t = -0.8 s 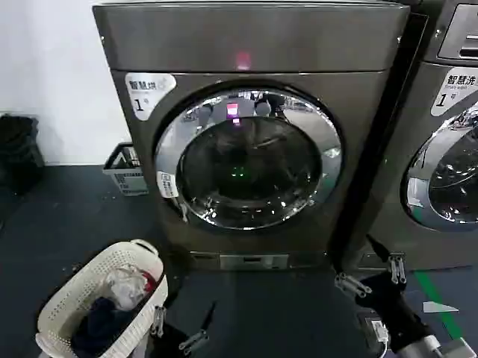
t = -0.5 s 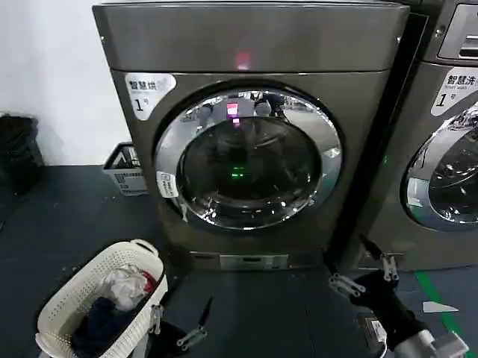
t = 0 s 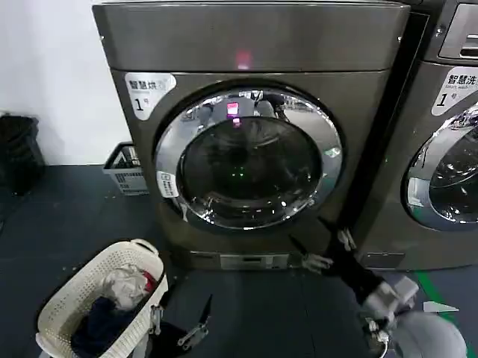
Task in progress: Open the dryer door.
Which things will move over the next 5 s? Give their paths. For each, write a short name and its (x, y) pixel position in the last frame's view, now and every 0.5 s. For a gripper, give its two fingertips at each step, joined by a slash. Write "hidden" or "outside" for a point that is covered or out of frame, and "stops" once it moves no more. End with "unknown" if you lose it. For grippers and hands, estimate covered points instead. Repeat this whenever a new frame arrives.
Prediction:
round chrome and glass dryer door: (248, 160) (248, 160) (248, 160) (248, 160) (248, 160) (246, 164) (245, 176) (256, 205) (271, 223) (277, 230) (343, 243)
robot's left gripper: (182, 274)/(214, 288) (175, 275)/(207, 288) (172, 274)/(204, 286) (174, 278)/(206, 291) (168, 277)/(201, 289) (149, 263)/(179, 272) (120, 231)/(147, 236) (122, 194)/(142, 202) (176, 198)/(191, 214) (229, 220)/(240, 245) (275, 248)/(284, 281)
robot's right gripper: (286, 223)/(309, 206) (240, 214)/(260, 193) (209, 210)/(226, 189) (176, 199)/(193, 178) (162, 201)/(179, 179) (160, 211)/(174, 189) (171, 263)/(173, 231) (218, 328)/(209, 286) (276, 314)/(268, 273) (352, 253)/(360, 226) outside

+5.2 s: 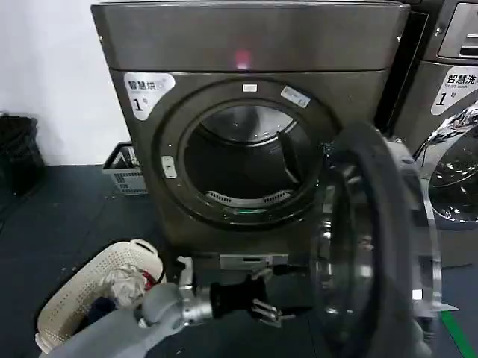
round chrome and glass dryer door: (376, 249) (409, 247) (431, 239) (443, 223) (444, 214) stops
robot's left gripper: (293, 260)/(303, 295) (343, 262)/(354, 298) (384, 245)/(399, 281) (405, 218)/(426, 250) (398, 191)/(423, 220) (379, 188)/(403, 217) (303, 194)/(322, 225) (209, 235)/(217, 265) (135, 260)/(140, 289) (90, 274)/(88, 305) (82, 278)/(78, 310)

